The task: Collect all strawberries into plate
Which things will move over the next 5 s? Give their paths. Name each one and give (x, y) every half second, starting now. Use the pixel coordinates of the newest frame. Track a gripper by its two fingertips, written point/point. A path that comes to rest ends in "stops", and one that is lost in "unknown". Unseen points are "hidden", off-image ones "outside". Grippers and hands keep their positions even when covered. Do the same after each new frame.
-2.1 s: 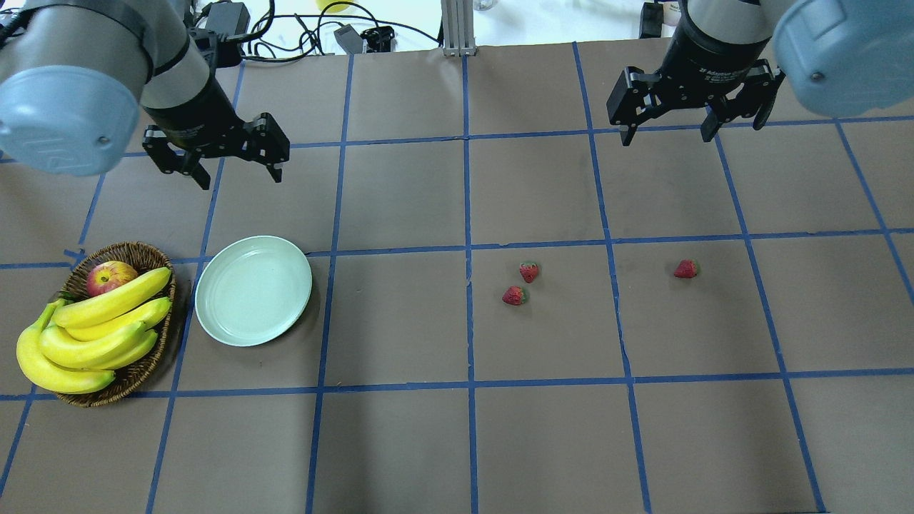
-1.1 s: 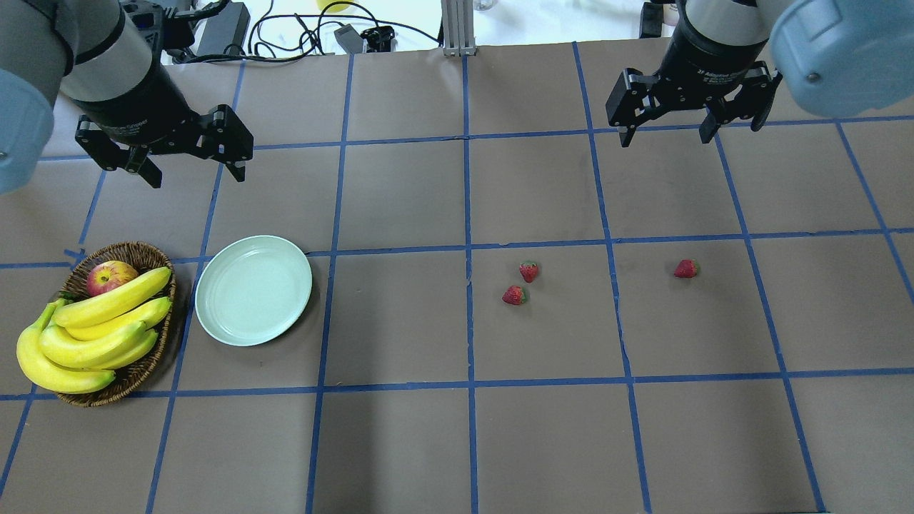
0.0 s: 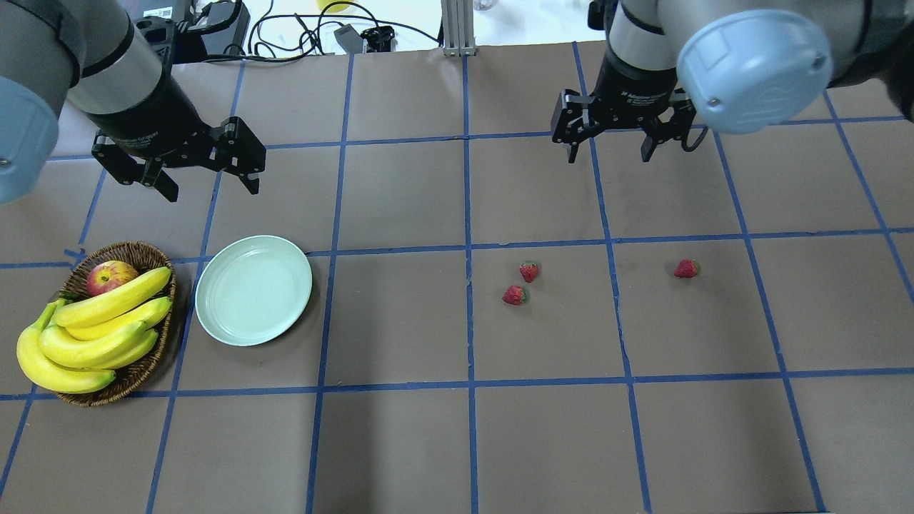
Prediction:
red strawberry: (514, 296) (514, 296) (514, 296) (513, 295) (507, 286) (475, 266) (430, 261) (420, 266) (409, 272) stops
robot's right gripper: (577, 155)/(644, 155) (511, 199)/(568, 203) (495, 262)/(543, 270) (490, 292)/(533, 300) (501, 293)/(521, 297) (476, 266)/(496, 271) (412, 265)/(431, 270) (392, 270)/(416, 278) (422, 241)/(473, 248) (506, 237)/(557, 242) (509, 265)/(553, 269)

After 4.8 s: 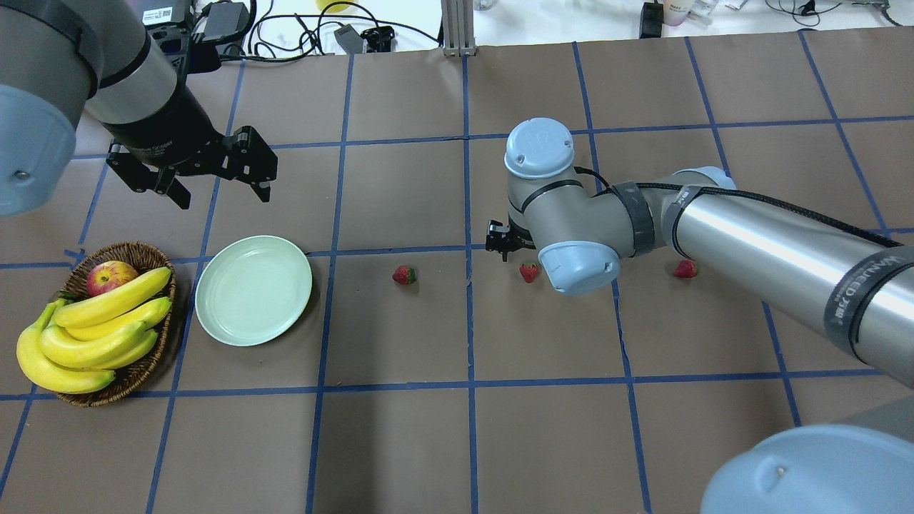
red strawberry: (530, 271) (530, 271) (480, 277) (436, 283) (424, 285) stops
robot's right gripper: (508, 255)/(558, 260) (520, 271)/(542, 273) (476, 267)/(493, 272) (420, 282)/(437, 288) (413, 273)/(453, 282) (485, 232)/(537, 243) (597, 219)/(653, 226) (655, 253)/(704, 256) (657, 259)/(701, 261) (667, 265)/(704, 266) (675, 268)/(700, 268)

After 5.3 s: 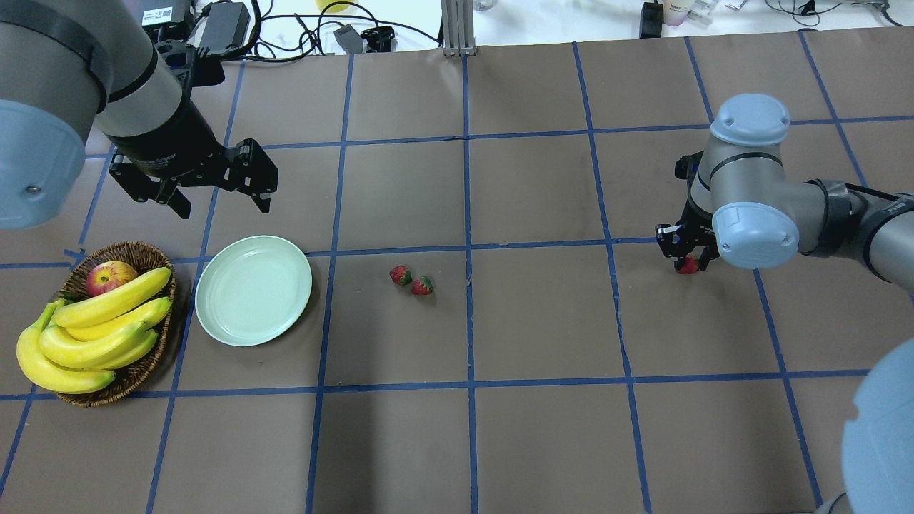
red strawberry: (687, 266) (628, 247) (522, 252) (447, 246) (420, 248) (429, 250) (440, 240) stops
robot's left gripper: (191, 212)/(264, 206) (191, 209)/(263, 203) (191, 210)/(263, 203) (188, 211)/(260, 204) (187, 213)/(260, 205) (189, 215)/(262, 208) (190, 216)/(263, 209) (190, 215)/(262, 208) (192, 217)/(264, 210) (192, 220)/(263, 214) (215, 194)/(281, 187)
robot's right gripper: (679, 261)/(700, 261) (636, 240)/(657, 241) (530, 250)/(550, 253) (442, 244)/(461, 248) (412, 245)/(431, 250) (408, 251)/(431, 257) (397, 243)/(447, 255) (401, 242)/(450, 253) (417, 226)/(469, 235) (508, 177)/(568, 190) (569, 158)/(642, 169)

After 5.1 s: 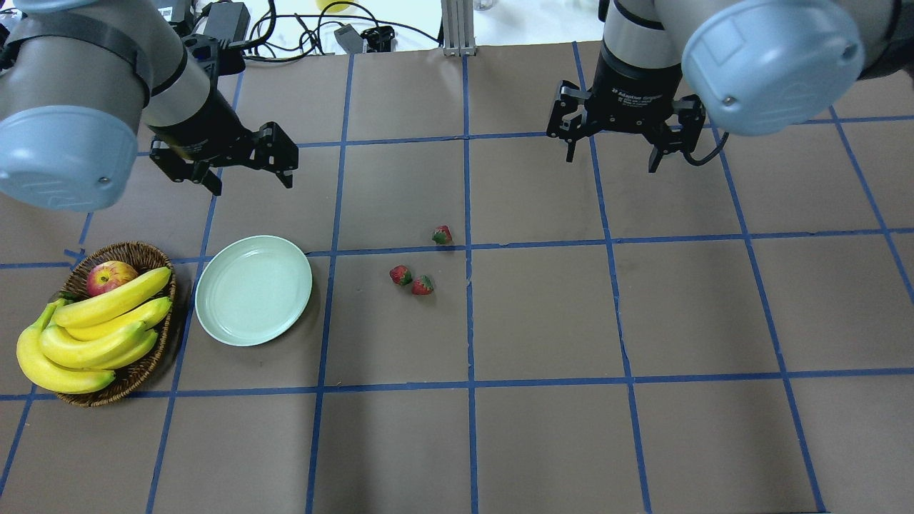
red strawberry: (443, 234) (443, 234) (443, 234) (443, 234) (443, 234) (443, 234) (442, 233) (437, 226) (414, 206) (342, 200) (258, 229)
robot's left gripper: (223, 190)/(288, 182) (305, 169)/(360, 162) (366, 184)/(415, 181) (398, 207)/(445, 208) (412, 229)/(458, 231) (416, 229)/(459, 232) (420, 228)/(456, 231) (432, 231)/(448, 233) (411, 206)/(427, 206) (314, 192)/(332, 192) (230, 241)/(249, 241)
robot's right gripper: (573, 156)/(647, 166) (573, 161)/(651, 167) (565, 148)/(642, 149) (561, 137)/(638, 138) stops

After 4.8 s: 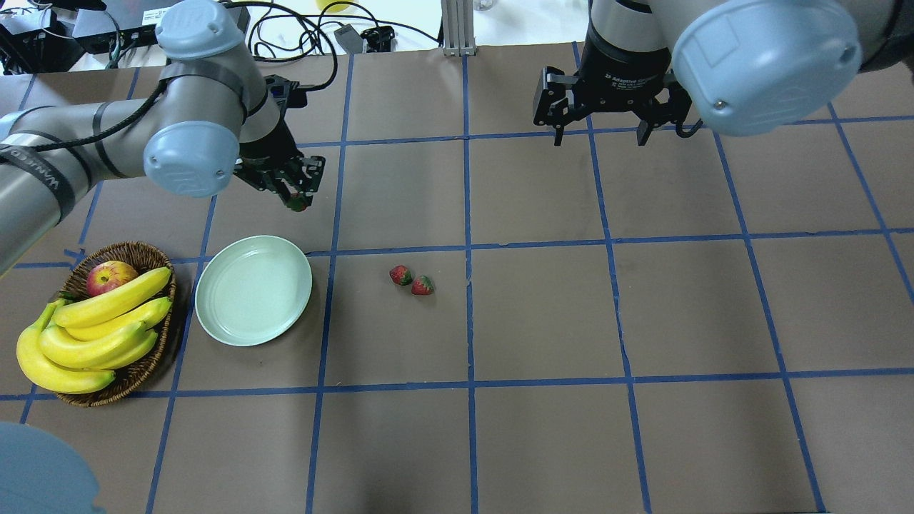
red strawberry: (297, 200) (224, 261) (231, 294) (227, 324) stops
robot's left gripper: (261, 217)/(279, 218) (214, 262)/(232, 261) (217, 278)/(237, 277) (197, 253)/(248, 251) (256, 219)/(307, 215) (331, 226)/(380, 214) (361, 256)/(409, 240) (370, 271)/(416, 256) (380, 280)/(419, 267) (387, 283)/(418, 271) (392, 274)/(409, 269)

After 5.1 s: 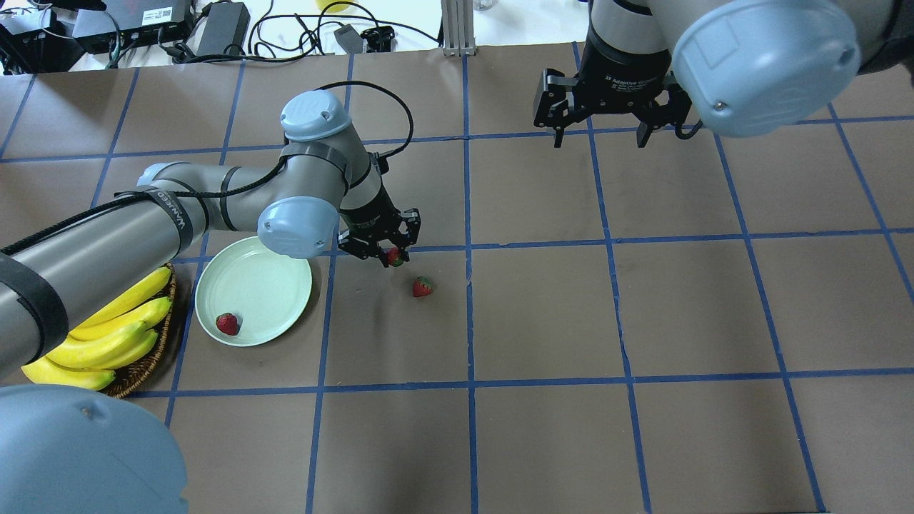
red strawberry: (394, 257) (352, 230) (280, 235) (254, 253) (227, 271) stops
robot's left gripper: (391, 270)/(408, 265) (340, 234)/(358, 231) (248, 239)/(267, 238) (211, 271)/(230, 271) (207, 274)/(234, 274) (212, 258)/(265, 256) (318, 247)/(368, 238) (382, 255)/(432, 248) (393, 270)/(439, 276) (402, 282)/(439, 288) (411, 284)/(436, 288)

